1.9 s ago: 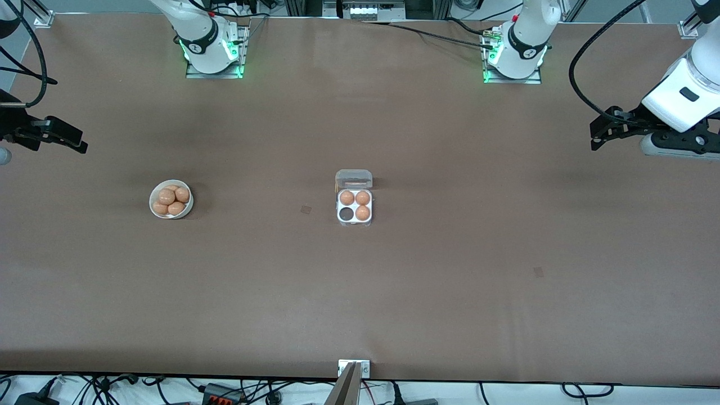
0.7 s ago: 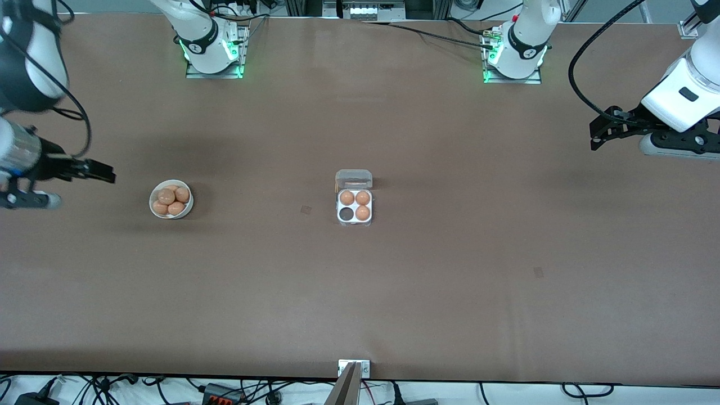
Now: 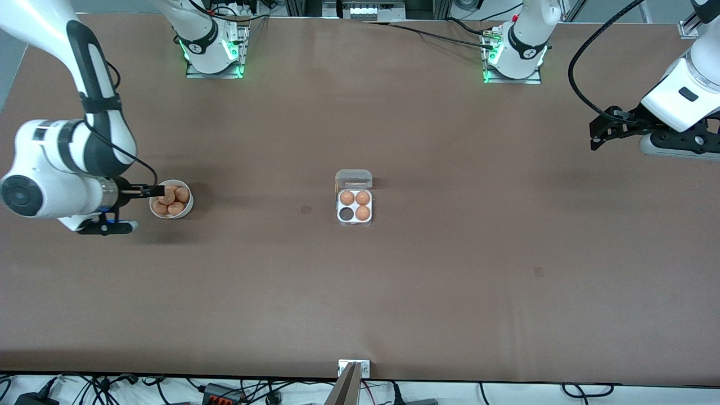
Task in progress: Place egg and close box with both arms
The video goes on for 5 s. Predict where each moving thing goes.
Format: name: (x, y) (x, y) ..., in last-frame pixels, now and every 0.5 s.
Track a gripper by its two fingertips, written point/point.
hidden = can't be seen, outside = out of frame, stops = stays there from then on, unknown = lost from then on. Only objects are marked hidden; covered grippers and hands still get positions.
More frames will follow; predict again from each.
brown egg: (167, 197) (167, 197) (166, 197) (165, 199) (176, 208) (255, 216) (320, 208) (334, 208) (340, 210) (345, 213) (346, 213)
robot's right gripper: (127, 190)/(160, 190) (144, 192)/(174, 190) (154, 194)/(176, 192) (157, 195)/(173, 194) (154, 208)/(172, 205) (241, 216)/(258, 214) (316, 203)/(332, 203) (336, 204)/(352, 204) (337, 209)/(352, 210) (318, 212)/(349, 214) (233, 206)/(271, 208)

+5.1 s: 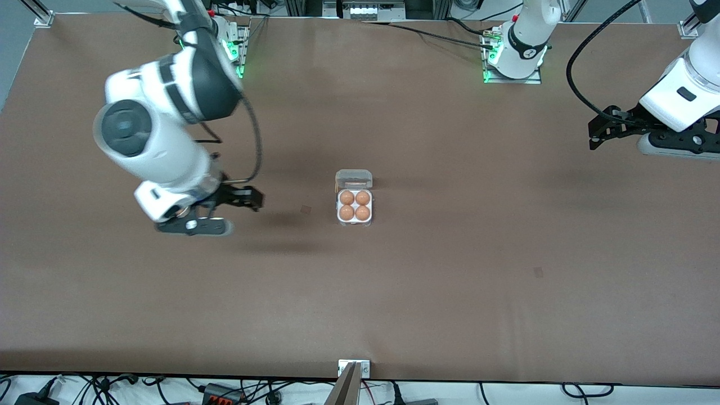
robot's left gripper: (593, 146)/(642, 151) (593, 146)/(642, 151) (592, 146)/(641, 151) (591, 145)/(640, 149) (579, 145)/(625, 150) (560, 144)/(581, 149) (511, 132)/(511, 132) (421, 125)/(422, 125) (372, 123)/(373, 123) (355, 159)/(356, 159) (353, 189)/(354, 189)
robot's right gripper: (213, 206)/(252, 208) (149, 217)/(188, 222) (75, 211)/(114, 219) (46, 202)/(87, 210) (44, 182)/(87, 190) (55, 151)/(98, 156) (47, 150)/(91, 153) (45, 150)/(89, 153) stops

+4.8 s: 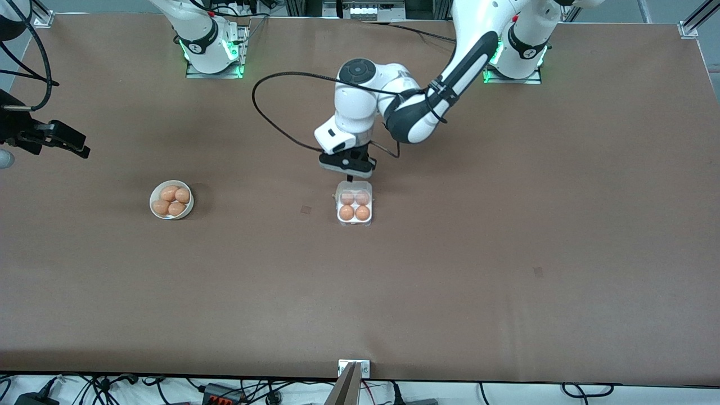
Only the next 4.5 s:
robot's left gripper: (349, 179)/(350, 179) (364, 189)/(364, 189) (409, 173)/(410, 173) (450, 183)/(474, 190) (480, 182)/(521, 195) (544, 161)/(588, 166) (596, 153)/(642, 151) (583, 142)/(628, 141) stops

